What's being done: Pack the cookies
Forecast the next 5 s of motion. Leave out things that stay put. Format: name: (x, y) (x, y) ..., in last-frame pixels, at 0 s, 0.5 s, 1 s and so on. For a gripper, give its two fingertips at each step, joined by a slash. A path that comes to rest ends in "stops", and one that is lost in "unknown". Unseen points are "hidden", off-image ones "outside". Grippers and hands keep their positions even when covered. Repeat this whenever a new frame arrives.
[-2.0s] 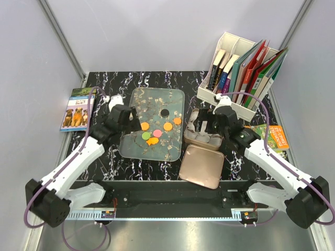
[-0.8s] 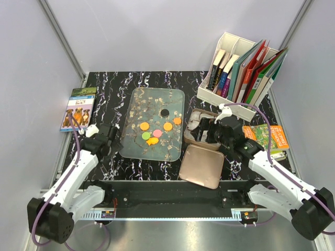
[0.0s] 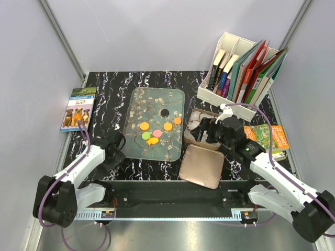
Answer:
metal tongs: (106, 145) (106, 145) (106, 145) (106, 145) (106, 145) (106, 145) (106, 142) (120, 127) (144, 127) (150, 129) (154, 132)
robot's left gripper: (109, 173)/(119, 163) (111, 169)/(120, 161) (102, 166)/(114, 155) (105, 160)/(116, 150) (103, 158)/(115, 148) (105, 154)/(111, 148) (108, 148)/(109, 147) (127, 127)/(129, 127) (145, 135)/(147, 135) (153, 137)/(155, 137) (154, 142)/(156, 142)

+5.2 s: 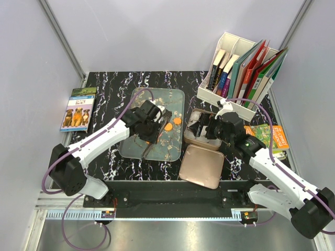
metal tongs: (157, 133) (157, 136) (156, 134) (157, 133) (158, 132) (159, 133) (159, 130) (166, 119) (187, 117) (196, 120) (199, 122)
round orange cookie: (167, 127) (167, 127) (167, 127) (167, 127) (167, 127) (168, 126) (168, 122) (176, 111) (197, 109) (206, 113) (208, 114)
robot's left gripper: (153, 141)/(156, 142) (152, 141)/(157, 142) (150, 138)/(156, 140) (147, 132)/(155, 134) (149, 132)/(158, 135) (152, 135)/(160, 138) (153, 136)/(158, 138) (159, 120)/(164, 122) (185, 120)/(189, 123) (194, 119)/(199, 121) (195, 121)/(199, 124)
robot's right gripper: (190, 127)/(205, 128) (191, 128)/(206, 129) (191, 128)/(206, 129) (191, 129)/(207, 130) (192, 129)/(207, 130) (192, 130)/(207, 131) (192, 130)/(208, 131) (194, 129)/(210, 130) (204, 121)/(220, 123) (207, 124)/(224, 125) (207, 124)/(225, 125)

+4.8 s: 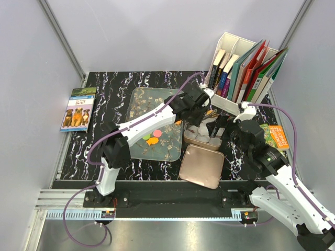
metal tongs: (199, 120) (198, 124) (197, 125) (192, 119) (158, 122) (159, 129) (159, 129) (159, 129) (158, 129) (157, 128) (157, 123)
round orange cookie: (209, 112) (207, 117) (206, 119) stops
robot's left gripper: (195, 120)/(199, 123) (191, 126)/(196, 129) (190, 126)/(195, 130) (187, 116)/(195, 120) (151, 119)/(159, 121) (148, 120)/(158, 121) (145, 132)/(162, 134) (148, 133)/(164, 135) (148, 133)/(162, 135) (150, 133)/(158, 133) (151, 124)/(159, 126)

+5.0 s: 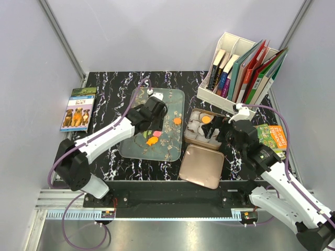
metal tongs: (157, 123) (155, 124) (156, 124) (156, 124) (171, 118) (188, 133) (192, 137) (193, 138) (183, 134) (164, 129) (164, 128)
black sandwich cookie: hidden hidden hidden hidden (182, 104) (201, 122) hidden hidden (205, 131) stops
robot's left gripper: (151, 124)/(159, 125) (148, 125)/(157, 127) (149, 126)/(158, 128) (151, 126)/(156, 127) (165, 120)/(170, 121) (184, 132)/(189, 135) (188, 137)/(192, 139) (188, 135)/(194, 140) (187, 134)/(194, 139) (155, 126)/(161, 127) (158, 127)/(166, 129)

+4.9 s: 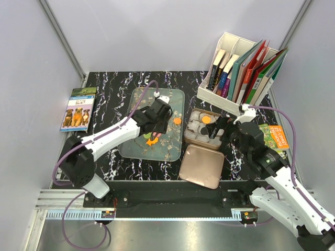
metal tongs: (162, 127) (170, 129) (171, 130) (169, 131) (169, 125) (180, 121) (183, 126) (183, 130) (184, 131) (156, 127) (141, 133)
orange flower-shaped cookie: (177, 121) (177, 121) (177, 121) (177, 120) (178, 113) (190, 106) (195, 113) (195, 118) (196, 124) (197, 127) (197, 127)
robot's left gripper: (156, 127)/(164, 128) (164, 130)/(171, 132) (164, 132)/(172, 134) (164, 134)/(170, 136) (163, 131)/(168, 132) (176, 122)/(181, 124) (181, 128)/(186, 131) (180, 133)/(185, 135) (178, 133)/(186, 136) (155, 127)/(162, 128) (134, 139)/(142, 140)

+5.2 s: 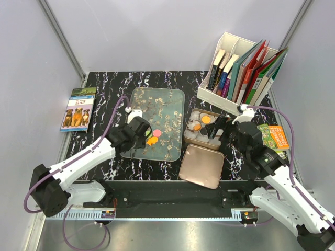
metal tongs: (138, 139) (140, 140) (140, 139) (146, 127) (160, 115) (188, 119) (194, 122) (202, 126) (206, 128) stops
round orange cookie: hidden hidden hidden hidden (169, 99) (197, 107) (204, 111) (214, 117) (218, 119) (219, 119) hidden
robot's left gripper: (132, 141)/(141, 142) (136, 143)/(145, 143) (136, 143)/(144, 143) (136, 140)/(142, 141) (159, 118)/(165, 120) (184, 121)/(190, 123) (188, 124)/(193, 126) (198, 131)/(203, 133) (202, 130)/(207, 133) (202, 130)/(207, 133) (199, 128)/(209, 133)
robot's right gripper: (206, 125)/(223, 127) (206, 125)/(222, 126) (205, 125)/(222, 126) (205, 125)/(222, 127) (206, 124)/(223, 126) (211, 122)/(228, 124) (212, 123)/(230, 125) stops

